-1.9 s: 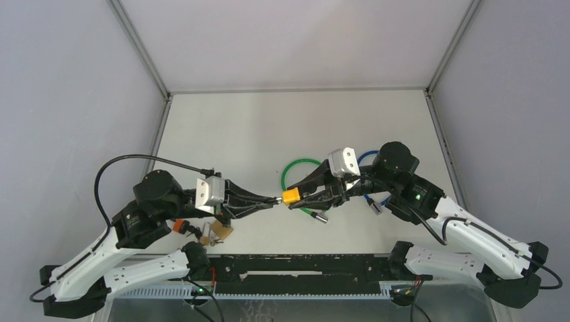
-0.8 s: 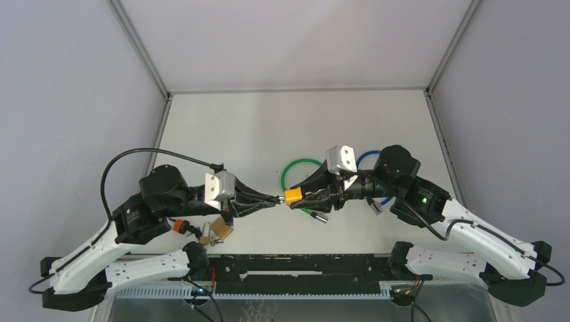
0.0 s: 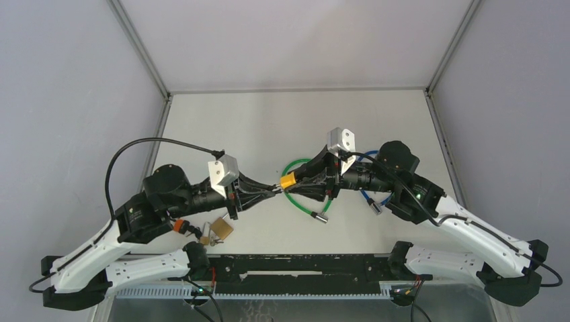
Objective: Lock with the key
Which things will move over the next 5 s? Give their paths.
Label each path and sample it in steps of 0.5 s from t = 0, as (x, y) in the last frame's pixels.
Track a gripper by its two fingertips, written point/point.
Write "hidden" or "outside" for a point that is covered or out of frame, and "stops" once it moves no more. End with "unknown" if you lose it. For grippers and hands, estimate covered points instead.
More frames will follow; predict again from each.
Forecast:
yellow padlock: (284, 183) (280, 180) (276, 177) (277, 177) (275, 167) (273, 157) (273, 146) (280, 146) (279, 158) (282, 162) (296, 156)
silver key on ring with spares: hidden hidden hidden hidden hidden (293, 154) (294, 146) (303, 145) (303, 160) (305, 163) (319, 158)
robot's left gripper: (278, 192)/(278, 192) (277, 191)/(277, 191) (274, 186)/(274, 186) (276, 187)/(276, 187) (278, 181)/(278, 181) (277, 163)/(277, 163) (276, 153)/(276, 153) (284, 152)/(284, 152) (279, 161)/(279, 161) (283, 167)/(283, 167) (298, 163)/(298, 163)
robot's right gripper: (283, 188)/(284, 177) (281, 190)/(281, 179) (274, 182)/(275, 171) (276, 182)/(277, 170) (274, 179)/(275, 167) (269, 160)/(271, 148) (268, 150)/(270, 138) (275, 149)/(277, 136) (273, 164)/(275, 151) (276, 168)/(276, 156) (287, 160)/(287, 146)

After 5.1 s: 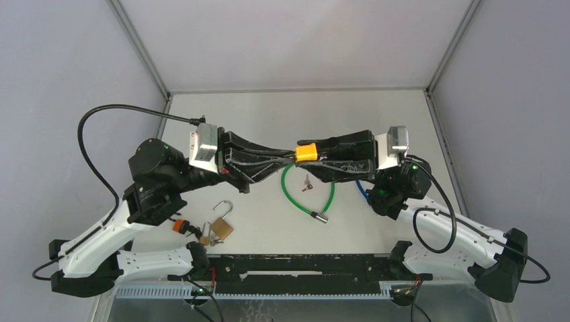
yellow padlock: (300, 154) (289, 166) (281, 177) (285, 184) (291, 185) (297, 186) (295, 189) (292, 189) (289, 189) (283, 189) (279, 196)
silver key on ring with spares: (324, 157) hidden hidden hidden hidden hidden hidden hidden (300, 193) (296, 196) (294, 205)
robot's left gripper: (303, 162)/(303, 162) (292, 157)/(292, 157) (283, 177)/(283, 177) (287, 181)/(287, 181) (292, 187)/(292, 187) (295, 185)/(295, 185) (289, 187)/(289, 187) (282, 188)/(282, 188) (280, 188)/(280, 188) (269, 188)/(269, 188) (270, 197)/(270, 197)
robot's right gripper: (291, 158)/(292, 144) (279, 159)/(281, 146) (273, 184)/(273, 173) (279, 188)/(280, 177) (283, 192)/(284, 182) (292, 192)/(292, 180) (293, 193)/(293, 181) (296, 198)/(300, 163) (293, 204)/(297, 173) (304, 193)/(311, 162) (318, 188)/(327, 162)

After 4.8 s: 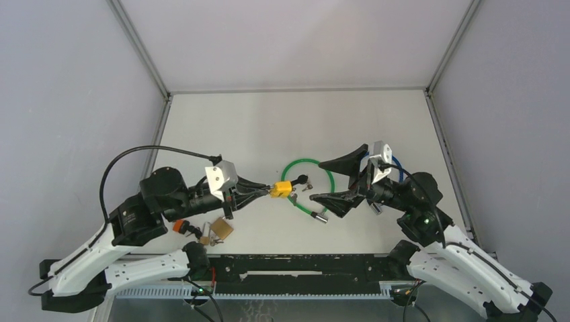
yellow padlock: (280, 189) (279, 201) (281, 197) (284, 193) (289, 188) (289, 169) (292, 166) (299, 171) (303, 180) stops
silver key on ring with spares: (293, 197) (296, 209) (299, 201) (303, 195) (308, 190) (307, 172) (310, 167) (319, 169) (323, 180) (318, 184) (317, 185)
robot's left gripper: (269, 189)/(269, 189) (270, 198)/(270, 198) (275, 191)/(275, 191) (276, 188)/(276, 188) (279, 182)/(279, 182) (281, 165)/(281, 165) (284, 169)/(284, 169) (288, 168)/(288, 168) (295, 178)/(295, 178) (292, 179)/(292, 179) (293, 174)/(293, 174)
robot's right gripper: (312, 193)/(319, 164) (321, 186)/(332, 165) (323, 197)/(330, 168) (321, 193)/(323, 164) (314, 204)/(317, 176) (287, 204)/(290, 191) (293, 174)/(294, 172) (295, 164)/(296, 160) (300, 159)/(301, 152) (325, 173)/(334, 152) (306, 198)/(310, 171)

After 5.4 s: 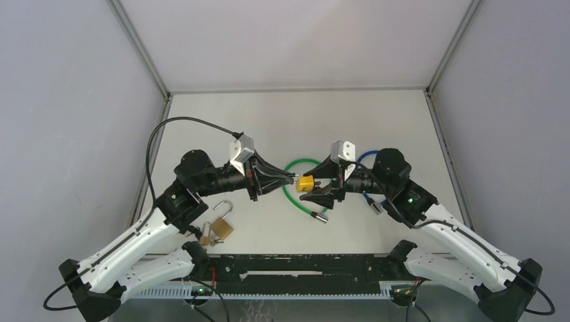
robot's left gripper: (293, 177)/(293, 177) (293, 178)/(293, 178) (274, 156)/(282, 190) (289, 177)/(286, 182) (290, 173)/(289, 174) (287, 181)/(287, 181) (288, 187)/(288, 187) (279, 173)/(283, 197) (283, 174)/(289, 197) (292, 185)/(292, 185) (293, 183)/(293, 183)
robot's right gripper: (301, 196)/(303, 176) (300, 192)/(301, 182) (306, 186)/(307, 177) (296, 189)/(298, 182) (294, 190)/(296, 182) (294, 192)/(296, 184) (297, 192)/(298, 181) (300, 181)/(302, 171) (301, 187)/(301, 176) (300, 189)/(301, 178) (304, 200)/(305, 167)

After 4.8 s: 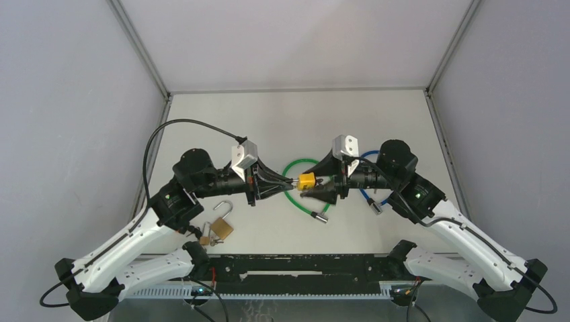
robot's left gripper: (293, 184)/(293, 184) (291, 183)/(291, 183) (291, 184)/(291, 184) (290, 177)/(292, 191) (284, 173)/(287, 187) (293, 183)/(294, 188) (292, 188)/(292, 188) (295, 186)/(295, 186) (296, 185)/(296, 185) (295, 187)/(295, 187) (294, 182)/(294, 182)

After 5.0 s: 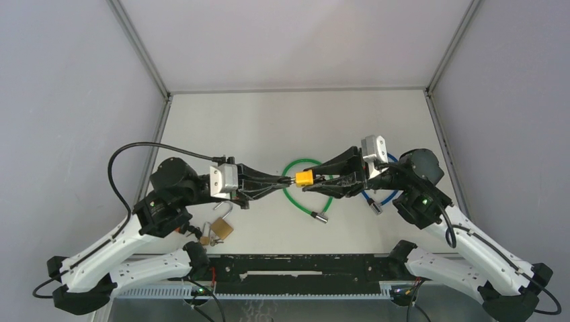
yellow padlock: (298, 179) (297, 186) (299, 178) (297, 182) (295, 185) (293, 188) (293, 189) (283, 181) (268, 177) (259, 181) (257, 181)
silver key on ring with spares: (320, 178) (317, 184) (319, 179) (315, 182) (311, 186) (309, 189) (309, 190) (311, 187) (303, 183) (285, 182) (272, 194)
robot's left gripper: (294, 183)/(294, 183) (296, 193)/(296, 193) (298, 182)/(298, 182) (291, 174)/(291, 174) (285, 185)/(285, 185) (285, 189)/(285, 189) (285, 190)/(285, 190) (275, 181)/(275, 181) (256, 168)/(256, 168) (253, 178)/(259, 177) (221, 153)/(243, 153)
robot's right gripper: (301, 185)/(300, 173) (298, 192)/(296, 179) (300, 183)/(300, 172) (307, 198)/(311, 164) (311, 193)/(314, 174) (306, 187)/(306, 186) (306, 191)/(306, 191) (317, 183)/(317, 183) (309, 176)/(309, 176) (289, 182)/(289, 182) (270, 193)/(270, 193)

